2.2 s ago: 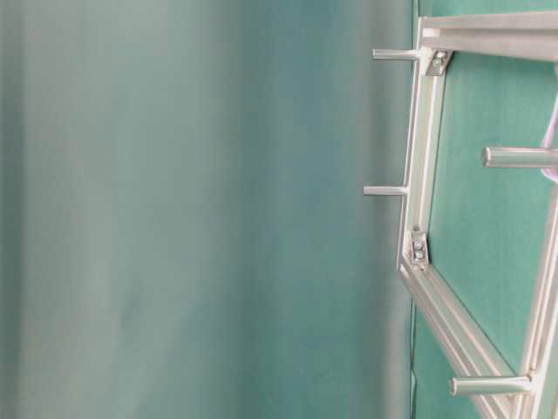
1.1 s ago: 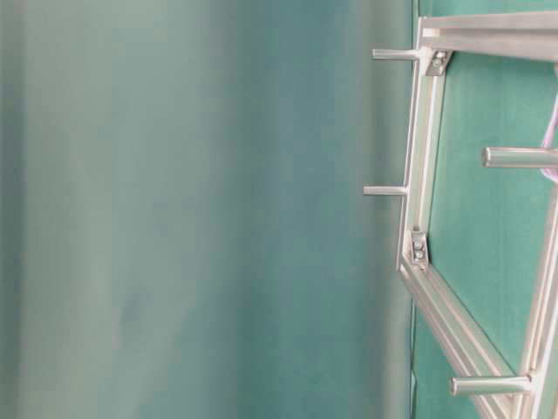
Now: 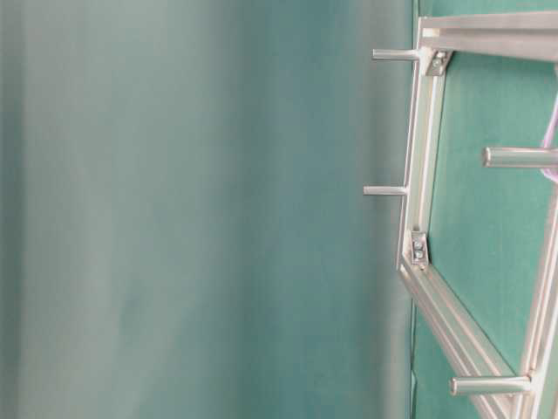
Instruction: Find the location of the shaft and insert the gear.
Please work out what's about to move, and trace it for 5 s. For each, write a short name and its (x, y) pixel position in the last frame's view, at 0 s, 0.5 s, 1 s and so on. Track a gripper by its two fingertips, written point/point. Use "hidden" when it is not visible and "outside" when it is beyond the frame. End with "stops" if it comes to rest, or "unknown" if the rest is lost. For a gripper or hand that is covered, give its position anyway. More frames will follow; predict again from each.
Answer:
blue plastic gear: hidden hidden hidden (430, 10) (429, 62) (453, 88) (478, 103) (486, 116) (492, 139) (499, 164) (479, 179)
black robot gripper: outside outside outside outside (415, 79)/(406, 72) (442, 96)/(431, 87) (470, 113)/(454, 102) (484, 122)/(467, 113) (493, 146)/(474, 135) (500, 176)/(480, 160) (477, 195)/(460, 176)

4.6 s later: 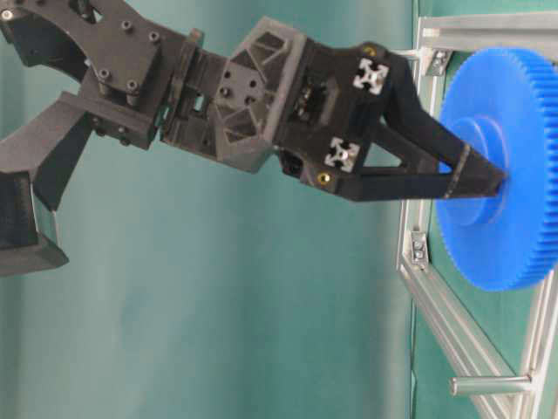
blue plastic gear: (500, 169) (473, 182) (459, 167) (473, 149) (495, 144) (482, 159) (478, 163) (486, 156) stops
black robot gripper: (502, 183)/(481, 166) (469, 199)/(453, 179) (456, 181)/(440, 164) (471, 159)/(454, 147) (497, 153)/(475, 143) (481, 172)/(461, 160) (477, 179)/(459, 166) (486, 172)/(466, 159) (485, 168)/(466, 156) stops

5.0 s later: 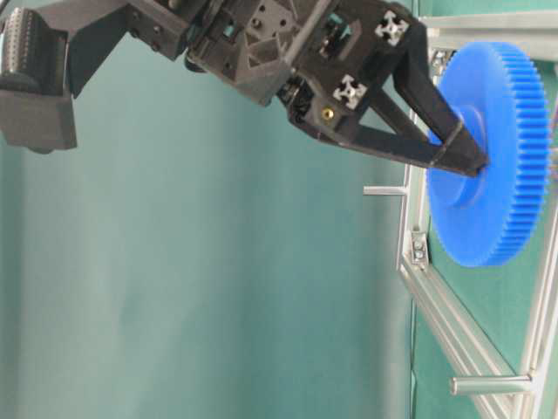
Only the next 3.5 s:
blue plastic gear: (487, 154) (488, 155) (505, 143) (520, 131) (531, 124) (539, 124) (547, 125) (551, 125)
aluminium frame with steel shafts: (478, 203) (478, 203) (480, 197) (481, 193) stops
black robot gripper: (484, 166)/(466, 155) (485, 168)/(467, 156) (501, 155)/(483, 145) (520, 142)/(501, 134) (502, 132)/(481, 126) (428, 125)/(408, 124) (354, 118)/(336, 121) (310, 113)/(292, 120)

